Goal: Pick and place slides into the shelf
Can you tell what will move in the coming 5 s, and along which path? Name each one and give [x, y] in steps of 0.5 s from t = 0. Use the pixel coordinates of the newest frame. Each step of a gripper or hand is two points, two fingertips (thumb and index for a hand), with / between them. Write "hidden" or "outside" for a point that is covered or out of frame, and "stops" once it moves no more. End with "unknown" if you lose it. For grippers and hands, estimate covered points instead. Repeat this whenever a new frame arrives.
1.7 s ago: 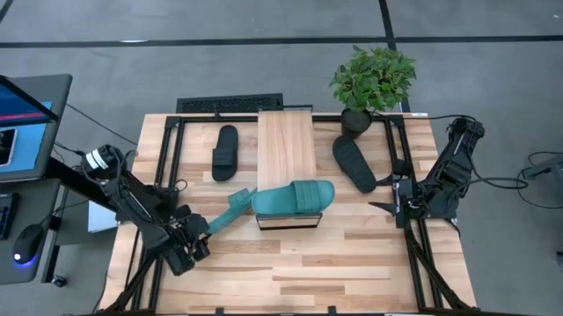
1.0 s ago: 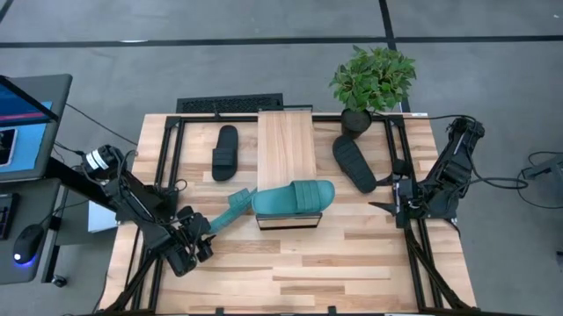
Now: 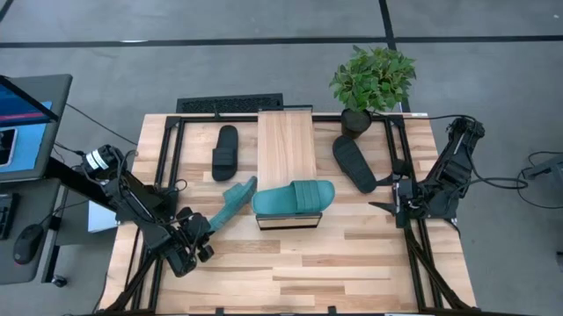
teal slide sandal: [230, 206] [221, 199] [215, 189] [220, 168] [226, 147] [244, 128] [265, 123] [278, 131] [279, 140] [279, 149] [280, 154]
robot's left gripper: [213, 229]/[214, 231] [192, 221]/[194, 225] [193, 214]/[195, 218] [202, 204]/[204, 207] [208, 173]/[210, 176] [212, 142]/[214, 145] [234, 131]/[235, 135] [246, 134]/[246, 137] [247, 140]/[247, 143] [246, 151]/[246, 153] [247, 154]/[247, 157]

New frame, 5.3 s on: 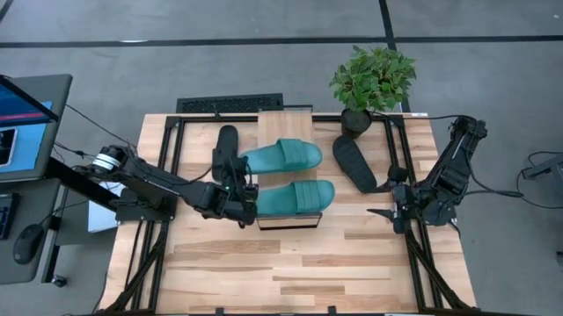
teal slide sandal: [281, 157] [282, 159] [282, 160] [283, 164] [284, 167] stops
robot's left gripper: [248, 158]/[248, 160] [250, 162]/[250, 164] [250, 162]/[250, 164] [251, 165]/[251, 167] [252, 167]/[252, 169] [253, 169]/[252, 172] [254, 170]/[253, 176] [254, 170]/[253, 177] [254, 169]/[253, 178] [249, 161]/[247, 170] [248, 157]/[246, 166]

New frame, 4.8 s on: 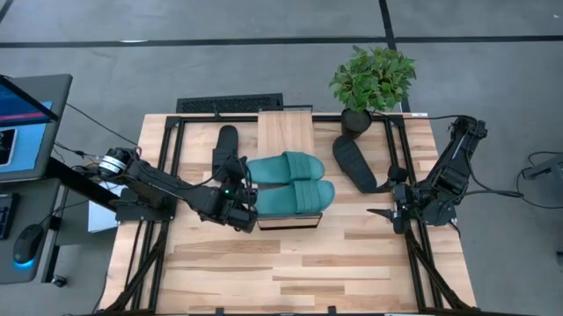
robot's left gripper: [247, 157]/[245, 165] [247, 159]/[245, 169] [237, 154]/[237, 165] [214, 141]/[221, 150] [214, 148]/[214, 148] [233, 179]/[233, 179] [223, 196]/[223, 196] [218, 210]/[218, 210] [218, 206]/[218, 206] [219, 185]/[220, 186] [209, 128]/[209, 128]
robot's right gripper: [367, 209]/[366, 193] [367, 209]/[367, 193] [367, 209]/[367, 193] [367, 210]/[366, 193] [366, 212]/[365, 195] [366, 213]/[365, 195] [369, 221]/[365, 204] [366, 210]/[365, 193] [365, 206]/[365, 188] stops

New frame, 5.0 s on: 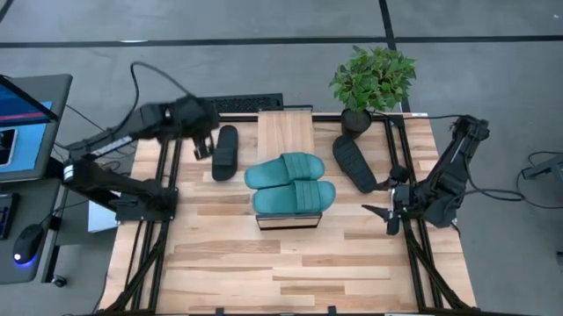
robot's left gripper: [209, 128]/[209, 128] [206, 116]/[206, 116] [215, 124]/[215, 124] [218, 120]/[218, 120] [216, 126]/[217, 128] [212, 117]/[215, 125] [215, 111]/[219, 119] [229, 114]/[226, 124] [228, 117]/[227, 126] [230, 125]/[228, 133] [232, 124]/[231, 133]
robot's right gripper: [362, 205]/[363, 188] [356, 207]/[359, 191] [359, 214]/[361, 196] stops

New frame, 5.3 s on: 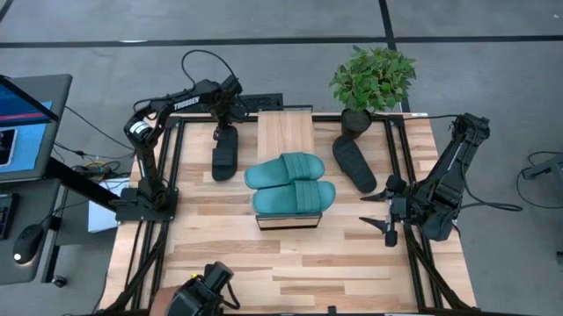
human hand: [189, 298]/[187, 285] [191, 296]/[190, 282] [192, 296]/[190, 282] [193, 297]/[191, 283] [192, 297]/[188, 281] [186, 297]/[185, 283] [186, 296]/[184, 282] [184, 294]/[176, 276] [187, 294]/[180, 277] [191, 295]/[186, 279] [192, 297]/[189, 283]
robot's left gripper: [232, 124]/[231, 133] [230, 127]/[229, 136] [230, 126]/[229, 134] [232, 128]/[231, 136] [228, 130]/[228, 131] [223, 131]/[223, 131] [223, 129]/[223, 129] [221, 124]/[221, 128] [220, 126]/[219, 136] [225, 132]/[225, 140] [225, 133]/[225, 134]

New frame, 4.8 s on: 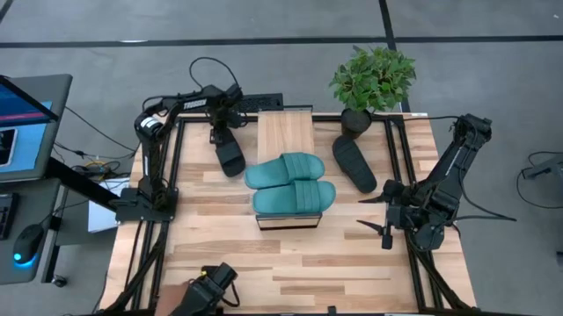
black slide sandal: [229, 151] [221, 163] [218, 161] [219, 154] [220, 148] [218, 140] [227, 106] [255, 96] [282, 94] [290, 99] [289, 92]
human hand: [194, 296]/[190, 281] [190, 299]/[187, 285] [178, 305]/[174, 292] outside outside outside outside outside outside outside outside
robot's left gripper: [223, 134]/[223, 140] [220, 138]/[220, 138] [217, 132]/[217, 132] [214, 124]/[214, 124] [211, 120]/[211, 120] [205, 110]/[205, 110] [205, 78]/[205, 78] [224, 71]/[224, 71] [251, 77]/[251, 77] [256, 85]/[256, 85] [252, 76]/[252, 76]
robot's right gripper: [357, 220]/[358, 202] [357, 219]/[358, 202] [357, 219]/[358, 202] [357, 219]/[358, 202] [357, 219]/[358, 202] [357, 219]/[358, 202] [357, 220]/[358, 202] [354, 224]/[356, 207] [351, 238]/[352, 221] [353, 249]/[353, 232] [354, 249]/[354, 231]

